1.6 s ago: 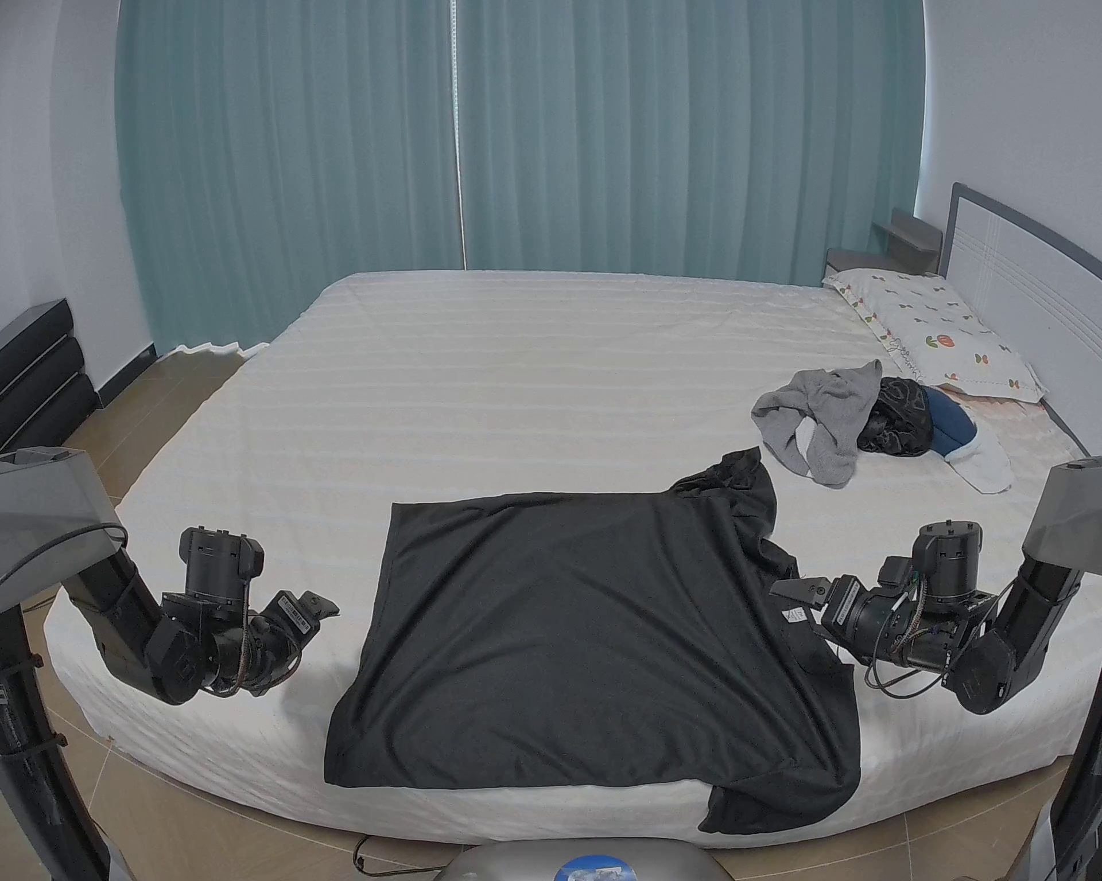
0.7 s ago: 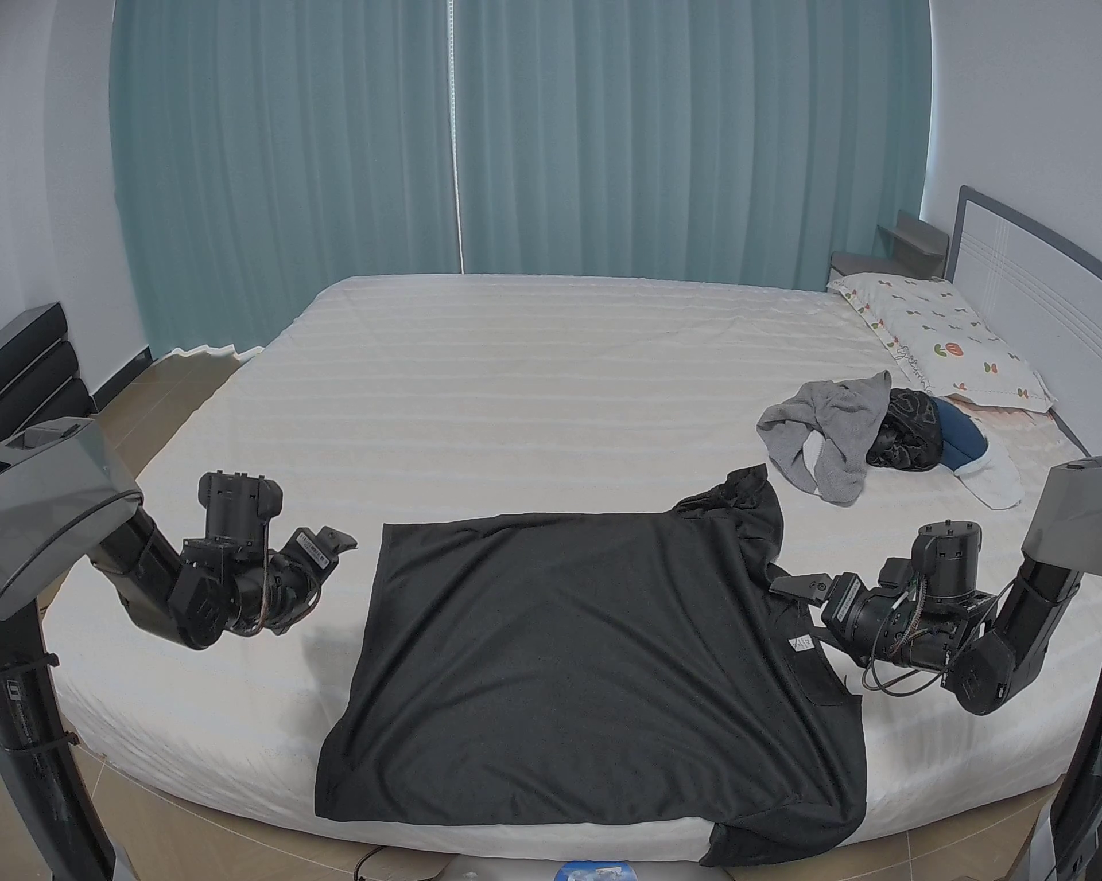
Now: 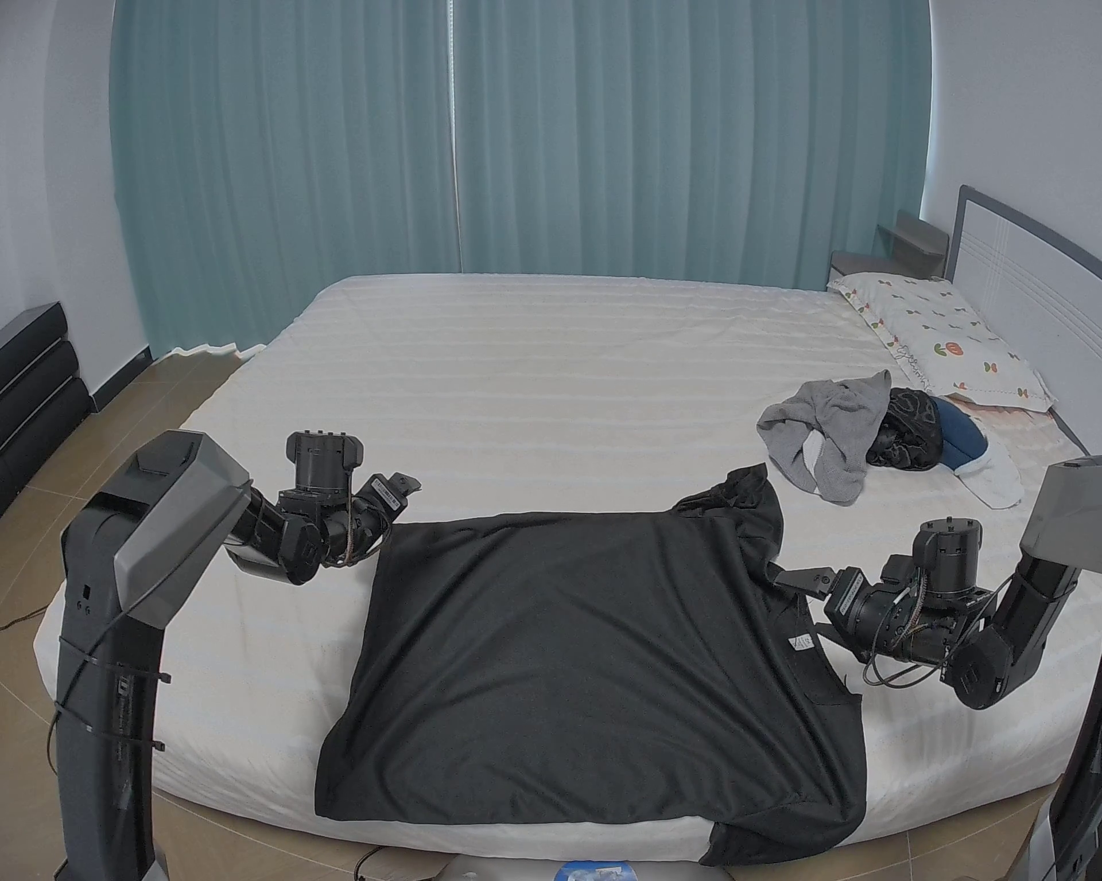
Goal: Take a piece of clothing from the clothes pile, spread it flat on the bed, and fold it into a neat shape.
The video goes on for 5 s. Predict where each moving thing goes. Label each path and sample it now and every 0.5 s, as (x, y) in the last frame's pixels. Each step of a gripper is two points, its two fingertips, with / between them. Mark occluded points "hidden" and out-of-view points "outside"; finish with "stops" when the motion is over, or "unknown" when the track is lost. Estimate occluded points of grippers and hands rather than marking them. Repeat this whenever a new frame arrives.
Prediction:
black T-shirt: (608, 673) (604, 670) (600, 668) (596, 665) (586, 661) (582, 659) (582, 656) (582, 642) (582, 649) (582, 652) (583, 643)
robot's left gripper: (372, 538)/(416, 489) (376, 547)/(418, 501) (384, 517)/(387, 514) (360, 486)/(362, 483) (340, 465)/(342, 463) (335, 470)/(337, 467) (336, 478)/(338, 475) (333, 475)/(335, 472) (319, 506)/(356, 467) (306, 522)/(350, 476) (305, 577)/(352, 524)
robot's right gripper: (782, 571)/(819, 618) (783, 569)/(819, 616) (784, 564)/(820, 612) (787, 533)/(824, 581) (771, 495)/(810, 540) (726, 496)/(771, 532) (742, 498)/(745, 500) (756, 445)/(758, 448) (733, 449)/(771, 479) (761, 461)/(804, 498) (783, 534)/(827, 575)

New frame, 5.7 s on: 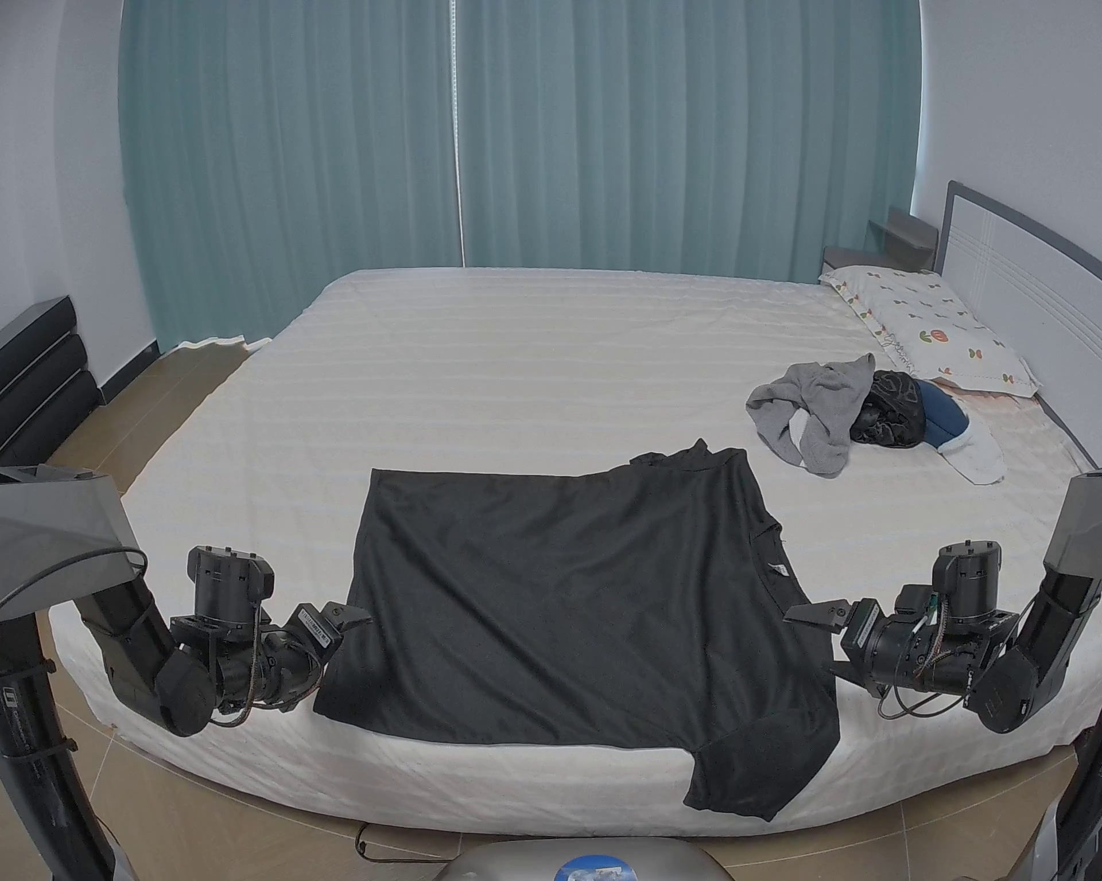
black T-shirt: (587, 611) (587, 605) (561, 613) (561, 613) (561, 613) (558, 613) (551, 614) (549, 616) (551, 619) (554, 625) (556, 632)
robot's left gripper: (322, 679)/(365, 621) (324, 687)/(368, 628) (298, 716)/(350, 665) (280, 715)/(329, 666) (295, 698)/(298, 695) (273, 699)/(277, 696) (247, 701)/(251, 699) (245, 707)/(249, 705) (246, 708)/(250, 706) (246, 717)/(250, 715) (253, 725)/(264, 720)
robot's right gripper: (794, 607)/(828, 656) (795, 612)/(829, 660) (793, 613)/(828, 661) (794, 615)/(830, 661) (791, 669)/(839, 692) (770, 699)/(821, 716) (779, 685)/(828, 706) (759, 701)/(808, 721) (795, 720)/(798, 721) (814, 749)/(818, 749) (804, 748)/(823, 748)

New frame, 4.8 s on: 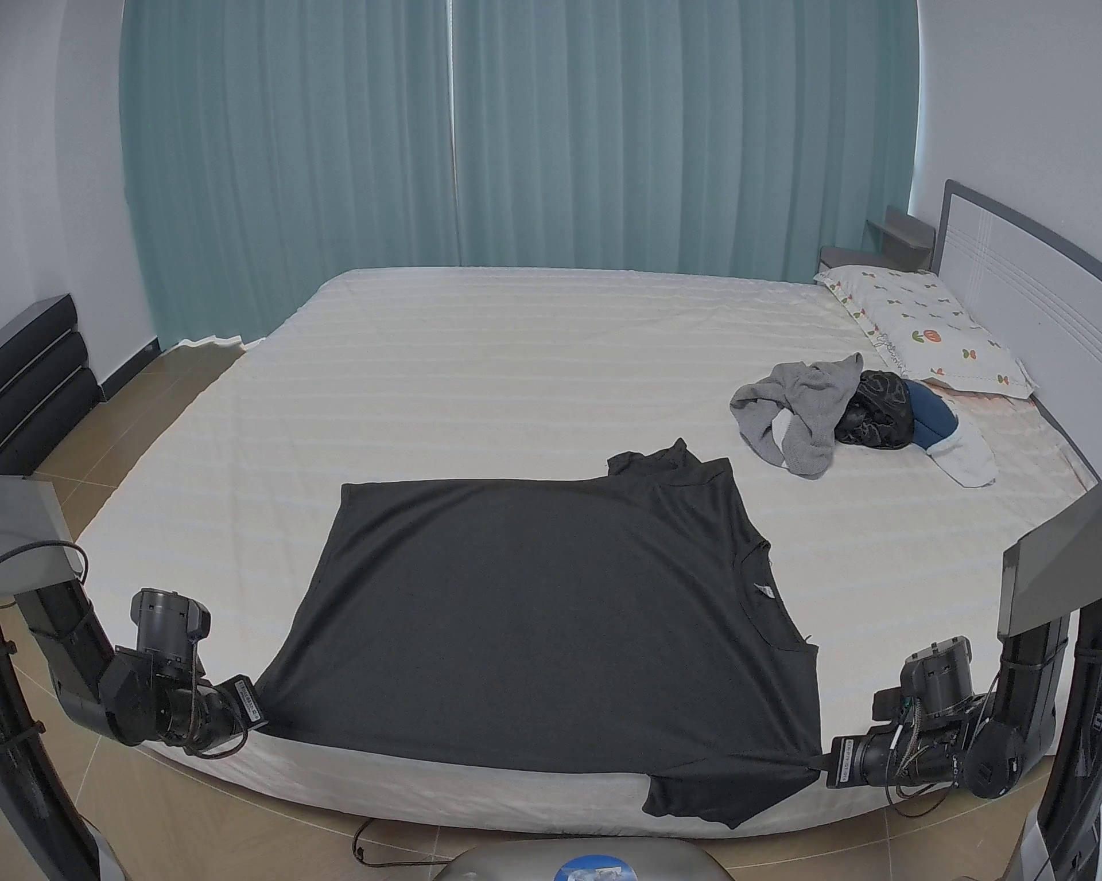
black T-shirt: (556, 632) (556, 633) (557, 633) (567, 634) (594, 638) (598, 668) (598, 680) (598, 695) stops
robot's left gripper: (249, 721)/(253, 719) (235, 734)/(297, 706) (237, 694)/(291, 653) (234, 690)/(285, 645) (245, 683)/(291, 632) (247, 673)/(291, 619) (247, 669)/(290, 614) (265, 632)/(310, 576) (311, 544)/(356, 491) (345, 536)/(388, 489) (373, 532)/(380, 524)
robot's right gripper: (815, 754)/(818, 754) (780, 719)/(837, 727) (791, 641)/(837, 669) (796, 626)/(838, 659) (800, 609)/(839, 646) (800, 608)/(839, 645) (799, 609)/(838, 646) (797, 610)/(836, 647) (796, 611)/(835, 648) (792, 616)/(832, 653) (793, 600)/(831, 637)

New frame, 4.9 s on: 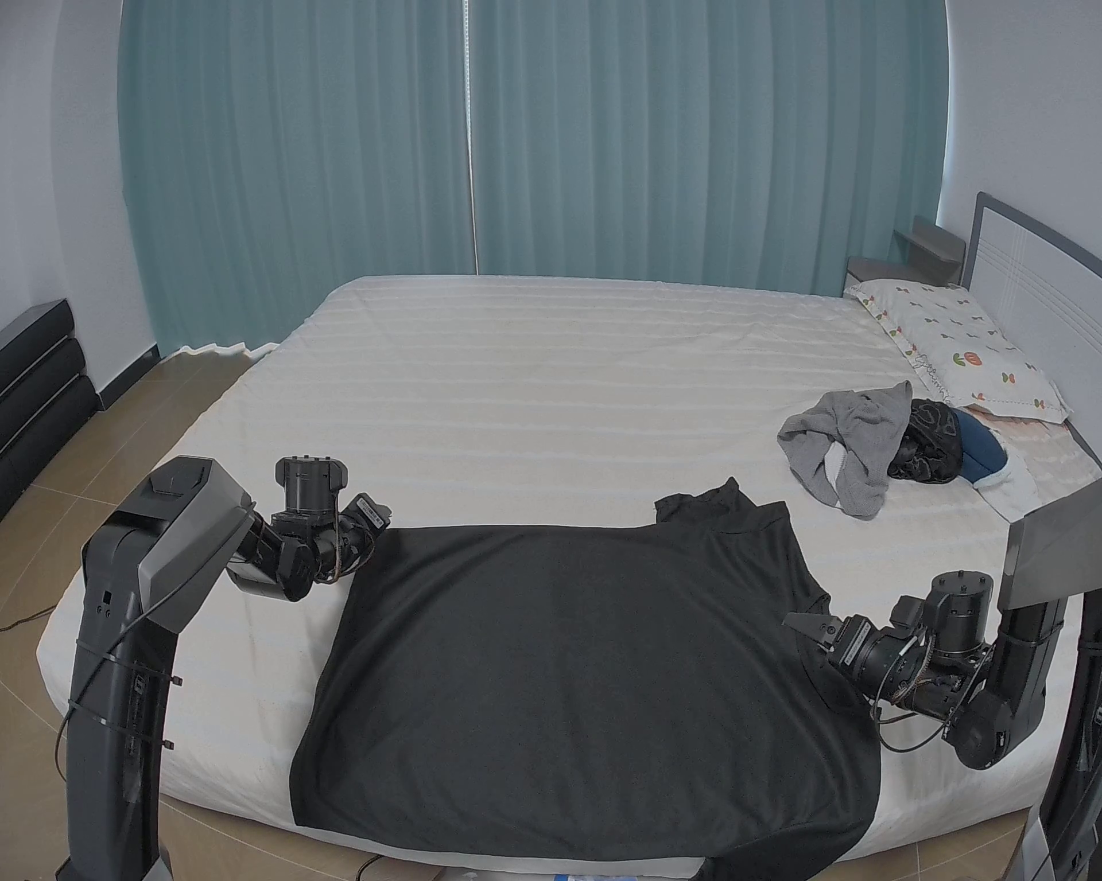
black T-shirt: (598, 695) (593, 693) (588, 690) (579, 685) (579, 684) (580, 674) (583, 665) (584, 666) (584, 669) (584, 669) (582, 652)
robot's left gripper: (368, 536)/(384, 519) (363, 507)/(366, 504) (342, 478)/(344, 475) (331, 470)/(333, 467) (332, 476)/(334, 474) (336, 487)/(338, 484) (342, 492)/(344, 489) (346, 499)/(349, 495) (326, 520)/(365, 473) (310, 528)/(350, 475) (301, 620)/(342, 561)
robot's right gripper: (792, 607)/(831, 644) (790, 551)/(830, 589) (765, 487)/(811, 522) (747, 491)/(793, 520) (747, 499)/(758, 505) (775, 448)/(777, 450) (780, 428)/(783, 430) (769, 455)/(775, 459) (762, 443)/(806, 476) (776, 496)/(821, 532) (800, 596)/(845, 632)

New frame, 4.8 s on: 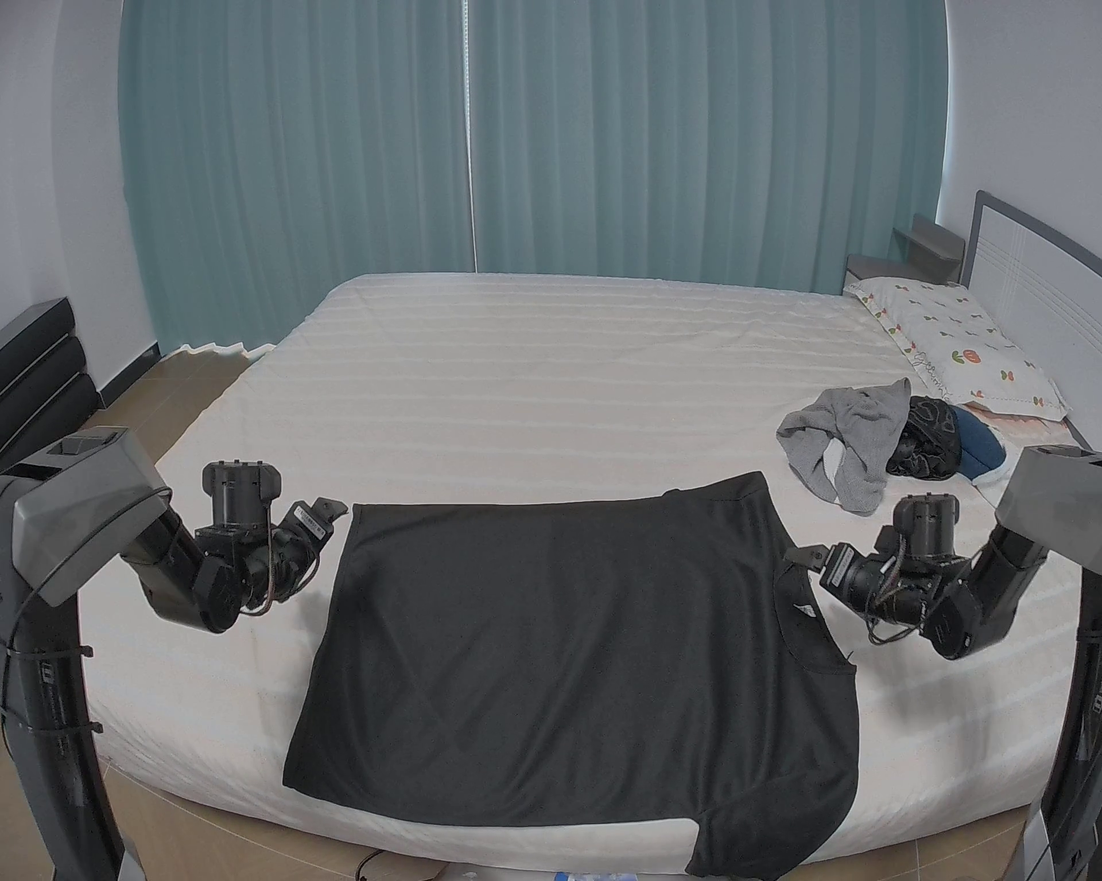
black T-shirt: (582, 663) (583, 632) (584, 601) (584, 598) (584, 597) (583, 596) (581, 594) stops
robot's left gripper: (303, 582)/(343, 525) (302, 646)/(344, 589) (294, 693)/(346, 659) (302, 703)/(359, 677) (324, 694)/(340, 687) (314, 694)/(318, 693) (301, 676)/(304, 674) stops
robot's right gripper: (793, 558)/(838, 594) (806, 613)/(848, 653) (804, 631)/(845, 670) (804, 633)/(845, 672) (804, 631)/(845, 670) (803, 644)/(847, 677) (802, 647)/(849, 679) (816, 642)/(825, 649) (818, 596)/(820, 598) (793, 574)/(835, 612) (785, 645)/(829, 672)

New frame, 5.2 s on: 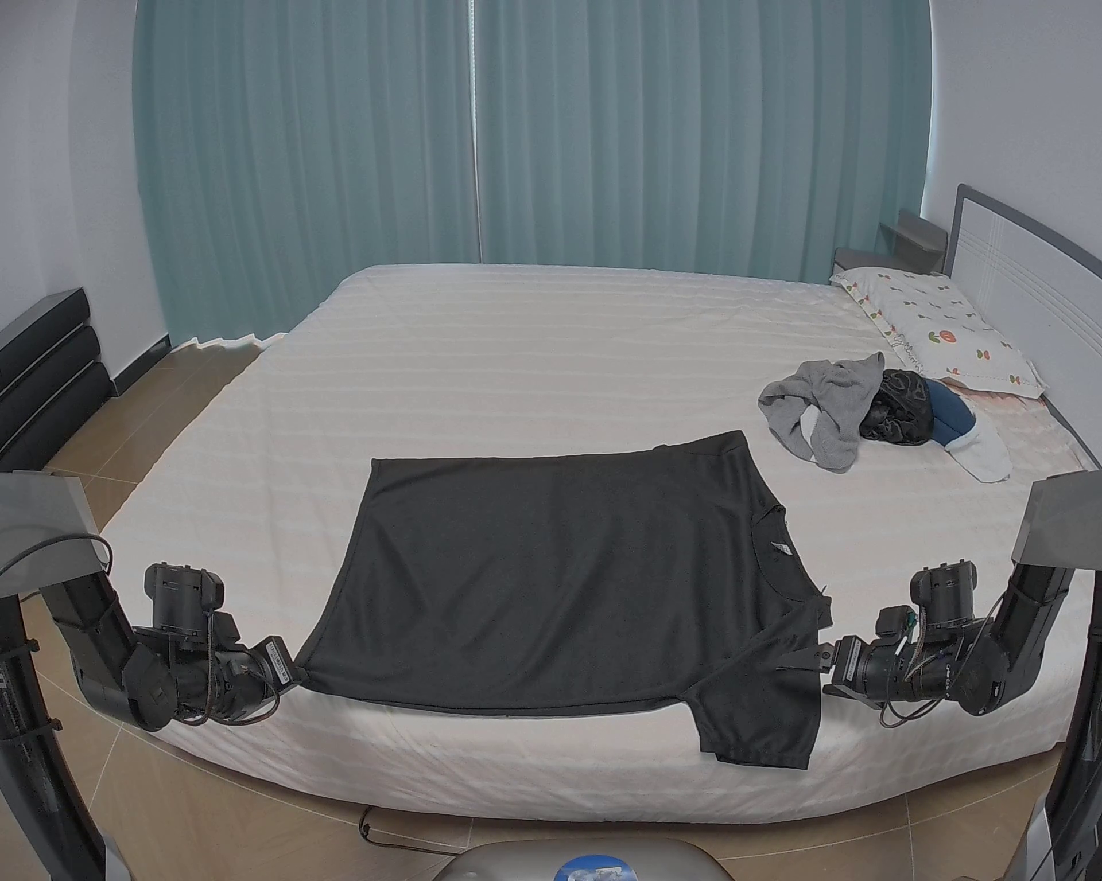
black T-shirt: (579, 587) (579, 587) (580, 589) (583, 598) (585, 612) (587, 632) (590, 655) (589, 644) (587, 625) stops
robot's left gripper: (301, 678)/(305, 676) (302, 678)/(305, 676) (298, 679)/(302, 677) (292, 692)/(295, 691) (284, 718)/(288, 717) (276, 739)/(280, 739) (262, 764)/(266, 764) (254, 783)/(258, 785) (262, 682)/(266, 682) (283, 633)/(287, 632) (297, 628)/(301, 627)
robot's right gripper: (781, 656)/(826, 682) (791, 661)/(809, 671) (823, 682)/(826, 683) (851, 707)/(854, 708) (865, 724)/(868, 725) (878, 746)/(880, 746) (889, 768)/(891, 768) (898, 770)/(901, 770) (899, 676)/(902, 677) (880, 625)/(882, 626) (855, 610)/(858, 611)

